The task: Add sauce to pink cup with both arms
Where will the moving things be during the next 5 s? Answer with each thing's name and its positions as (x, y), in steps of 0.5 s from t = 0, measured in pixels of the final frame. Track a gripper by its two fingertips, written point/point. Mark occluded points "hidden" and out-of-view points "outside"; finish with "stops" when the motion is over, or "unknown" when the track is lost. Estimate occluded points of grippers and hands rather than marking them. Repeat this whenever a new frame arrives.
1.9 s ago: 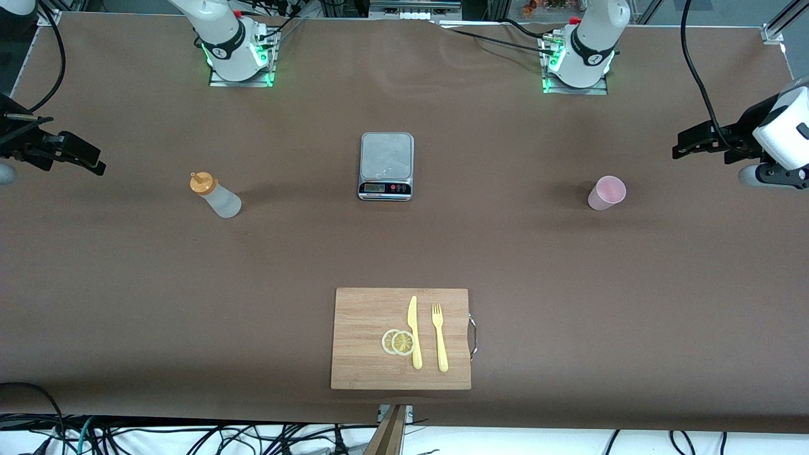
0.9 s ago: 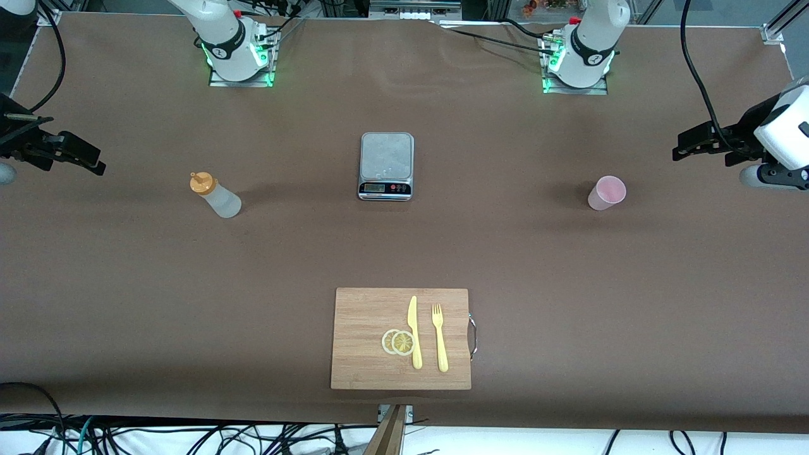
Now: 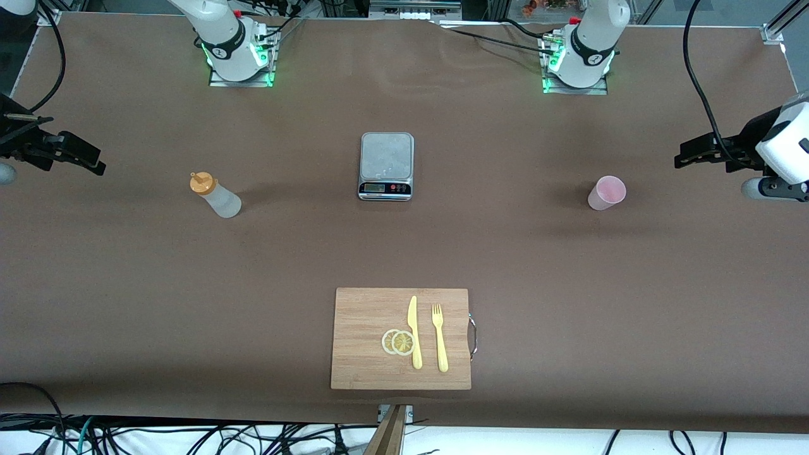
pink cup: (607, 193) (607, 193) (607, 193) (607, 193) (607, 193) (607, 193) (607, 193) (605, 195) (597, 201) (589, 208) (508, 192)
robot's left gripper: (677, 162)/(725, 166) (690, 179)/(732, 179) (654, 203)/(693, 204) (626, 206)/(661, 208) (618, 197)/(652, 200) (614, 197)/(647, 200) (610, 195)/(642, 198) (617, 196)/(629, 197) (624, 201)/(625, 201) (607, 210)/(608, 210) (522, 196)/(524, 197)

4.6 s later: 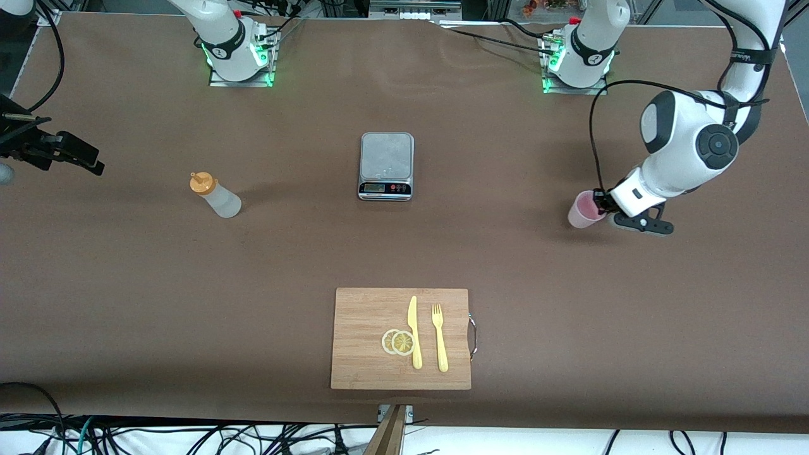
pink cup: (587, 210) (483, 186) (407, 154) hidden hidden hidden (392, 153) stops
sauce bottle with orange cap: (216, 195) (216, 195) (216, 195) (216, 195) (216, 195) (216, 195) (216, 195) (217, 196) (218, 198) (220, 200) (232, 200)
robot's left gripper: (599, 211)/(600, 211) (496, 187)/(497, 187) (420, 158)/(422, 158) (404, 154)/(405, 154) (396, 154)/(410, 156) (396, 144)/(434, 147) (480, 160)/(526, 162) (630, 170)/(679, 171) (687, 162)/(736, 165) stops
robot's right gripper: (50, 166)/(99, 171) (51, 166)/(99, 171) (51, 167)/(100, 171) (86, 185)/(132, 184) (119, 196)/(145, 169) (154, 196)/(157, 160) (195, 199)/(191, 166) (215, 206)/(209, 174) (233, 212)/(225, 182) (238, 203)/(235, 190) (249, 201)/(245, 191)

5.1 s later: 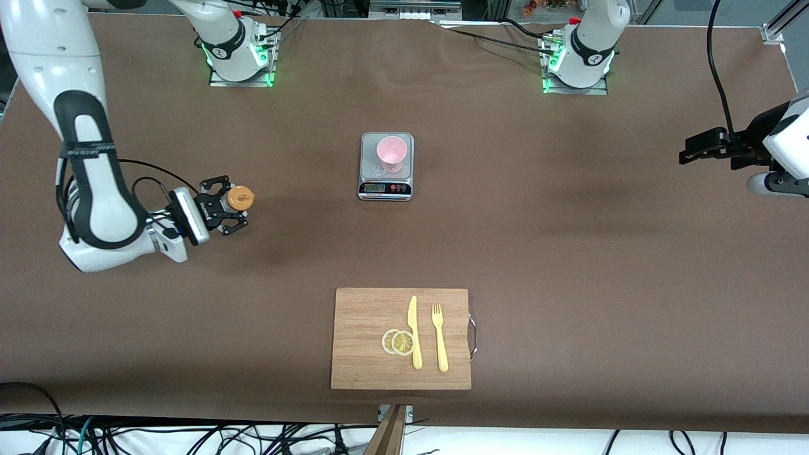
sauce bottle with orange cap: (236, 200) (278, 191) (322, 169) (335, 157) (341, 151) (342, 148) (338, 152) (314, 164) (270, 182) (233, 198) (226, 198)
robot's right gripper: (253, 200)/(250, 191) (279, 193)/(276, 183) (306, 174)/(304, 164) (322, 164)/(322, 154) (330, 159)/(330, 149) (330, 155)/(330, 145) (330, 155)/(330, 146) (316, 176)/(315, 166) (281, 204)/(278, 194) (253, 197)/(250, 188) (245, 197)/(242, 188)

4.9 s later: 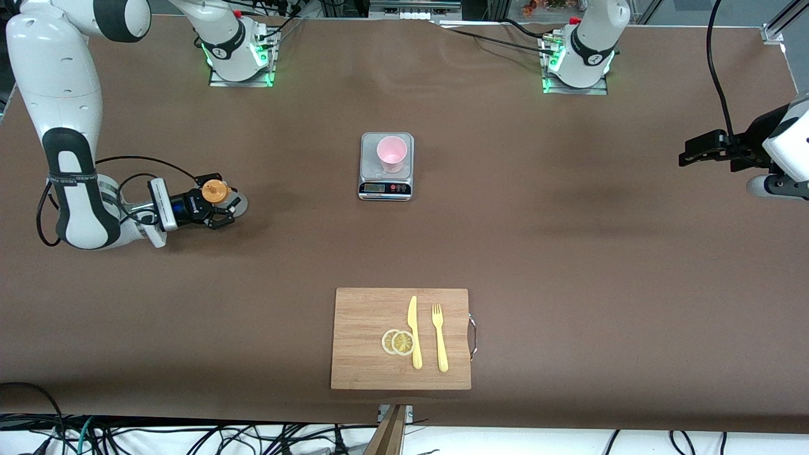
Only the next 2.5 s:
robot's right gripper: (245, 197)/(242, 188) (244, 206)/(236, 180) (223, 206)/(211, 175) (189, 201)/(176, 168) (155, 212)/(155, 173) (139, 205)/(169, 174)

